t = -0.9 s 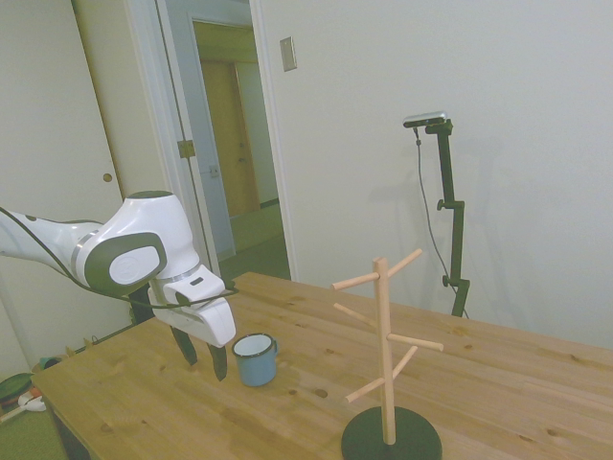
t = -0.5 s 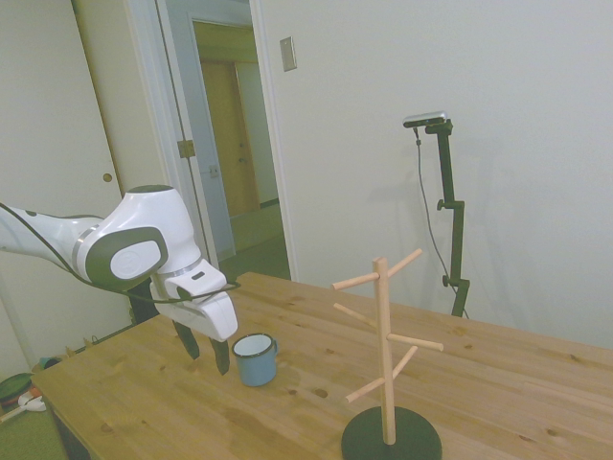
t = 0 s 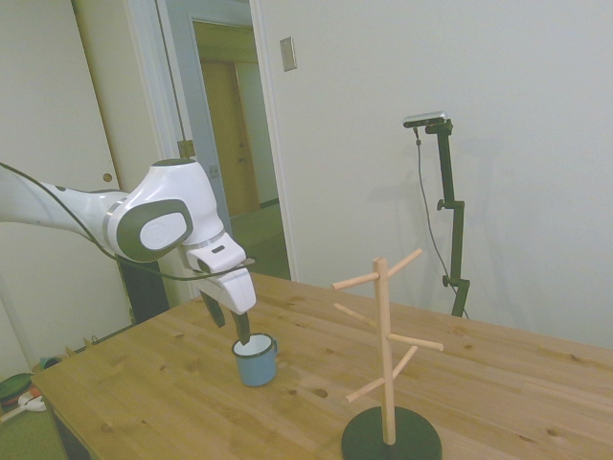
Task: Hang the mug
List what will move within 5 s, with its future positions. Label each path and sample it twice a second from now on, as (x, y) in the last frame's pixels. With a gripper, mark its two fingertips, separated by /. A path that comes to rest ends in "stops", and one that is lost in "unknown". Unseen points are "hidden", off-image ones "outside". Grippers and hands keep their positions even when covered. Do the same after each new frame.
blue enamel mug: (256, 359) (256, 359) (256, 359) (255, 358) (255, 357) (255, 353) (255, 349) (257, 348) (255, 341) (262, 333) (280, 329)
gripper: (246, 340)/(224, 323) (260, 330)/(241, 314) (261, 339)/(244, 321) (256, 345)/(241, 328) (255, 349)/(240, 332) (254, 346)/(241, 332) (250, 341)/(245, 336) (251, 337)/(250, 336) (248, 336)/(248, 336) (253, 321)/(253, 321) (279, 309)/(279, 309)

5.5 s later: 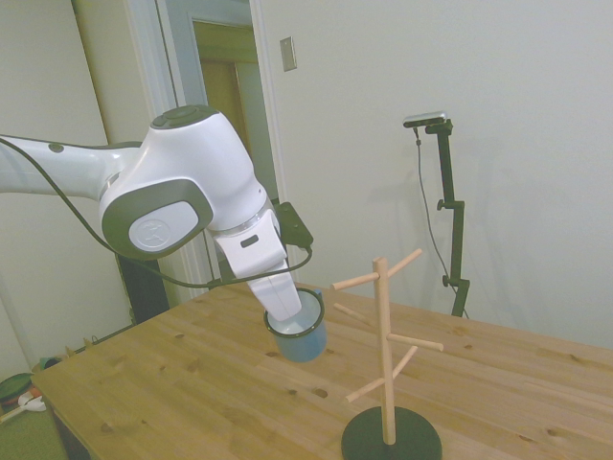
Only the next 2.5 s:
blue enamel mug: (297, 325) (310, 333) (323, 342) (332, 350) (333, 356) (335, 356)
gripper: (294, 311)/(294, 311) (309, 312)/(309, 312) (322, 321)/(322, 321) (327, 332)/(327, 332) (329, 330)/(329, 330) (326, 332)/(317, 313)

